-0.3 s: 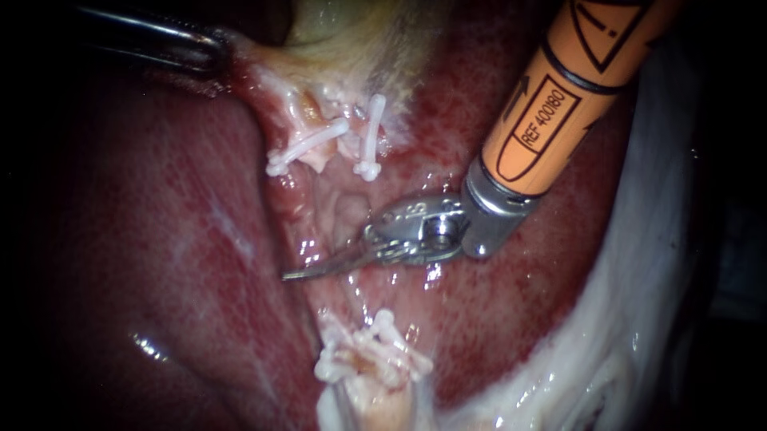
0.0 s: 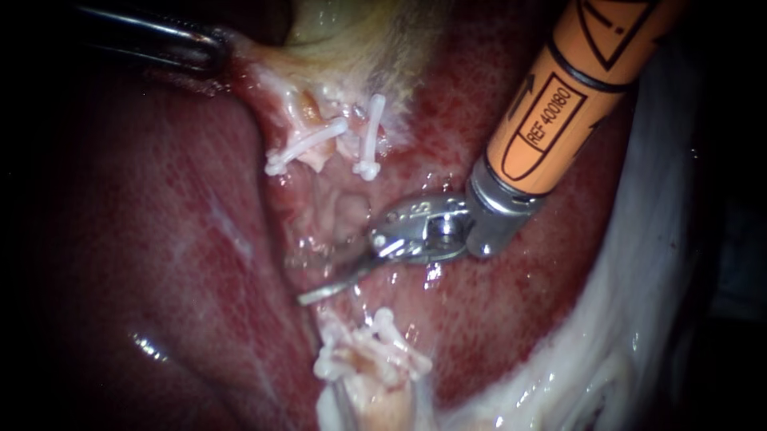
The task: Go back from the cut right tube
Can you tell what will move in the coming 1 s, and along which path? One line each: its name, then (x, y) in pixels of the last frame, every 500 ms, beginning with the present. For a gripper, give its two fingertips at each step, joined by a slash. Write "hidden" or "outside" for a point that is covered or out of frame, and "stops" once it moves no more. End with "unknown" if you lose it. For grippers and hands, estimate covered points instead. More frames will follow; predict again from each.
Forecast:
right gripper (curved scissors): (291, 265)/(300, 300) (291, 253)/(306, 306) (406, 226)/(417, 304)

